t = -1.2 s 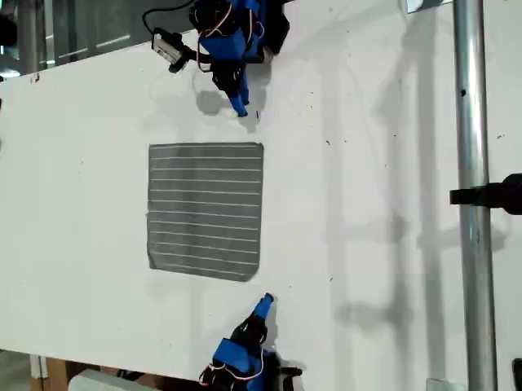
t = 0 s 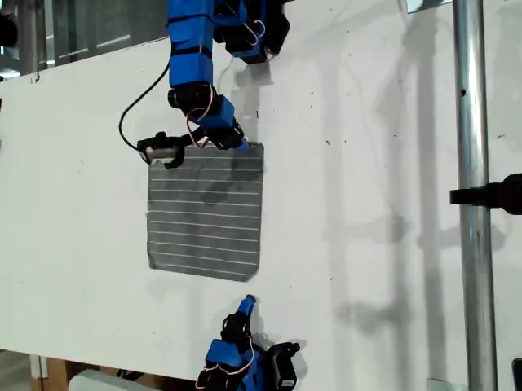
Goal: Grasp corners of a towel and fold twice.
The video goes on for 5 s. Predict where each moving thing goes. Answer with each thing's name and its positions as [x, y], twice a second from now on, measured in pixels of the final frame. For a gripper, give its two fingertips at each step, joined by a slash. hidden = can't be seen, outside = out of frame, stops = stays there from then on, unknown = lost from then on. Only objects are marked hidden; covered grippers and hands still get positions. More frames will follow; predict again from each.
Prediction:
gray striped towel: [205, 210] [205, 210] [204, 209] [203, 209] [203, 209] [203, 209] [203, 209] [202, 208] [218, 207] [205, 205] [200, 204]
robot's left gripper: [252, 294]/[252, 294] [251, 294]/[251, 294] [252, 295]/[252, 295] [249, 294]/[249, 294] [228, 285]/[228, 286] [232, 272]/[219, 283] [247, 264]/[240, 272] [248, 267]/[248, 268] [257, 274]/[257, 275] [194, 265]/[194, 266] [184, 262]/[183, 262]
robot's right gripper: [240, 141]/[241, 143] [241, 141]/[256, 164] [241, 137]/[251, 154] [241, 143]/[241, 143] [242, 143]/[242, 143] [242, 144]/[242, 144] [243, 144]/[243, 144] [243, 143]/[244, 144] [259, 143]/[260, 143] [192, 136]/[192, 136] [189, 131]/[189, 131]

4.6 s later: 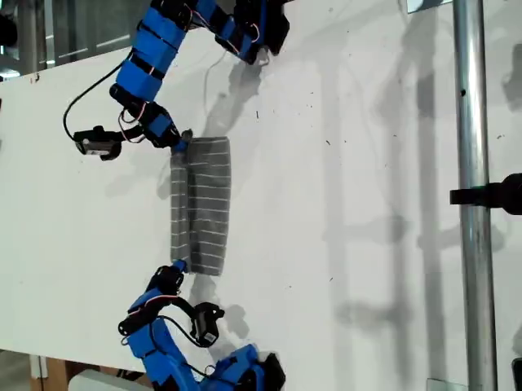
gray striped towel: [200, 204] [200, 204] [202, 205] [204, 205] [204, 205] [204, 206] [201, 210] [205, 200] [209, 189] [212, 182] [214, 182]
robot's left gripper: [184, 263]/[184, 263] [192, 263]/[192, 263] [210, 267]/[206, 276] [196, 283]/[190, 295] [231, 291]/[227, 294] [250, 293]/[246, 294] [252, 294]/[249, 295] [253, 294]/[250, 295] [255, 293]/[251, 295] [256, 293]/[252, 295] [262, 291]/[259, 294]
robot's right gripper: [180, 133]/[180, 133] [199, 132]/[199, 132] [214, 128]/[217, 135] [199, 101]/[201, 125] [204, 109]/[197, 136] [209, 130]/[202, 154] [206, 151]/[204, 158] [208, 94]/[208, 94] [197, 162]/[197, 162] [177, 196]/[173, 205] [203, 138]/[203, 139]

